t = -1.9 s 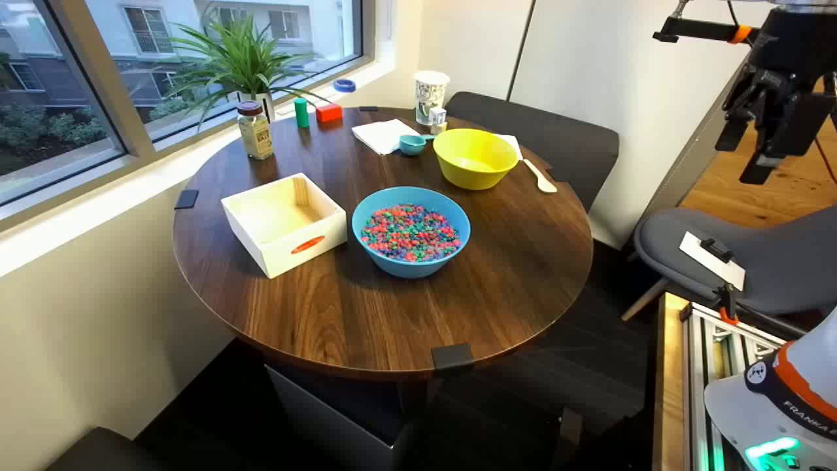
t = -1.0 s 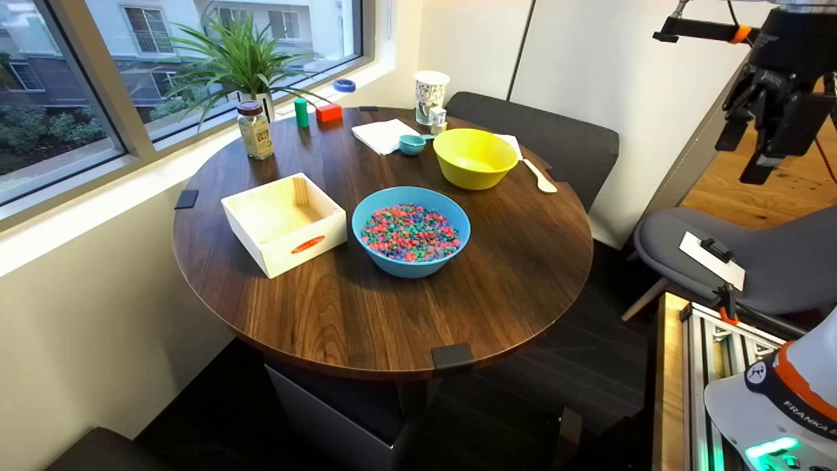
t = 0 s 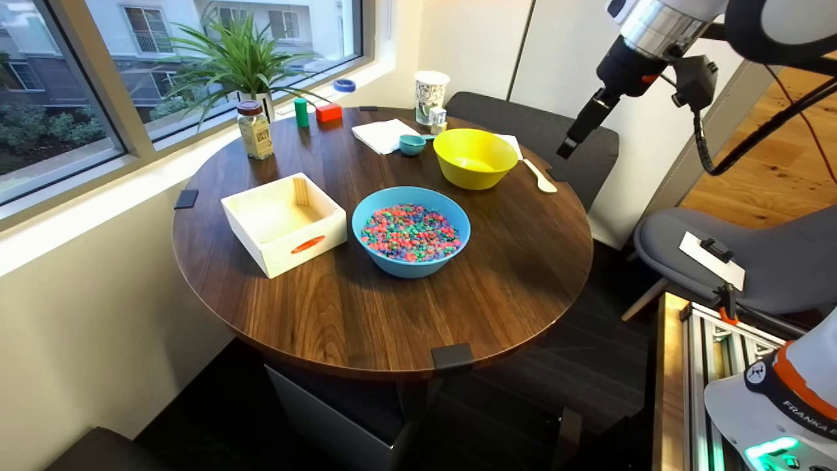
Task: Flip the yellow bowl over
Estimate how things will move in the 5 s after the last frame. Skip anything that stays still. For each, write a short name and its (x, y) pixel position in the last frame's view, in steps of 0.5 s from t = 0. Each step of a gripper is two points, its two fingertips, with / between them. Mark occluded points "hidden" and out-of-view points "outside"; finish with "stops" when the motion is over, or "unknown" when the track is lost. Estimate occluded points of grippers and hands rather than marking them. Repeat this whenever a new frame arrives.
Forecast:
yellow bowl: (475, 158) (475, 158) (475, 158) (475, 158) (475, 158) (475, 158) (475, 158) (473, 158) (459, 154) (466, 149) (477, 145)
gripper: (579, 135)/(563, 155) (576, 135)/(559, 154) (567, 122)/(546, 141) (549, 126)/(524, 141) (539, 131)/(513, 143) (526, 134)/(499, 142) (514, 139)/(488, 146) (497, 142)/(484, 143) (488, 141)/(486, 141) (485, 133)/(483, 133) (496, 120)/(495, 121)

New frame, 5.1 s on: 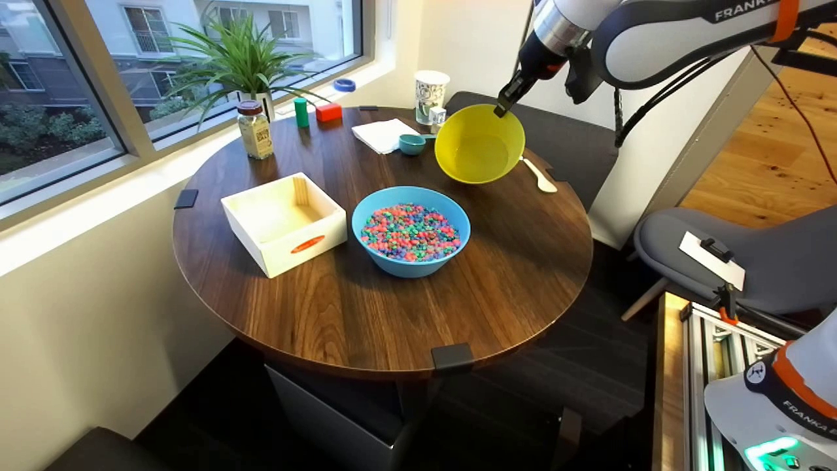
yellow bowl: (480, 144) (488, 136) (484, 120) (485, 137) (485, 137) (485, 136) (487, 136) (493, 141) (494, 144) (494, 145) (496, 150)
gripper: (500, 112)/(499, 113) (500, 94)/(499, 96) (493, 70)/(493, 73) (495, 94)/(494, 97) (492, 101)/(492, 104) (488, 93)/(488, 96) (492, 102)/(491, 105) (499, 111)/(499, 114) (500, 117)/(500, 120) (499, 118)/(499, 122) (499, 109)/(498, 136)

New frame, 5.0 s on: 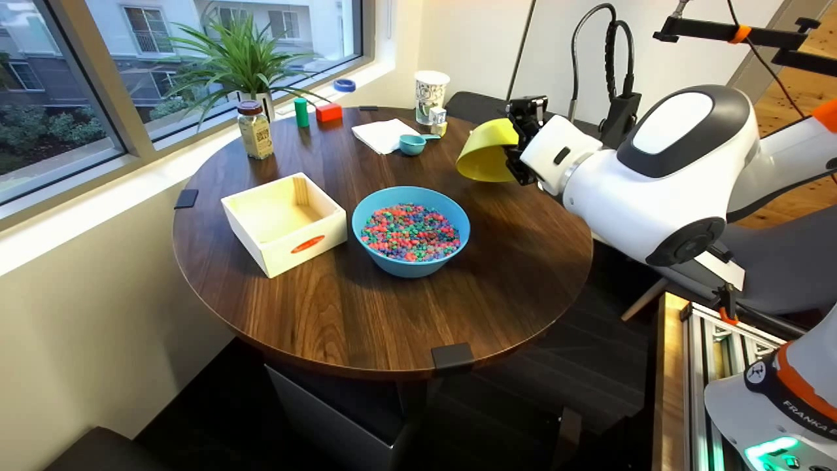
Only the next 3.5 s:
yellow bowl: (496, 150) (499, 152) (500, 155) (497, 157) (493, 160) (492, 165) (492, 169) (493, 173)
gripper: (499, 109)/(498, 136) (507, 99)/(504, 148) (513, 113)/(507, 162) (516, 124)/(508, 172) (518, 141)/(505, 186) (517, 147)/(500, 188) (518, 142)/(497, 179) (545, 111)/(515, 140)

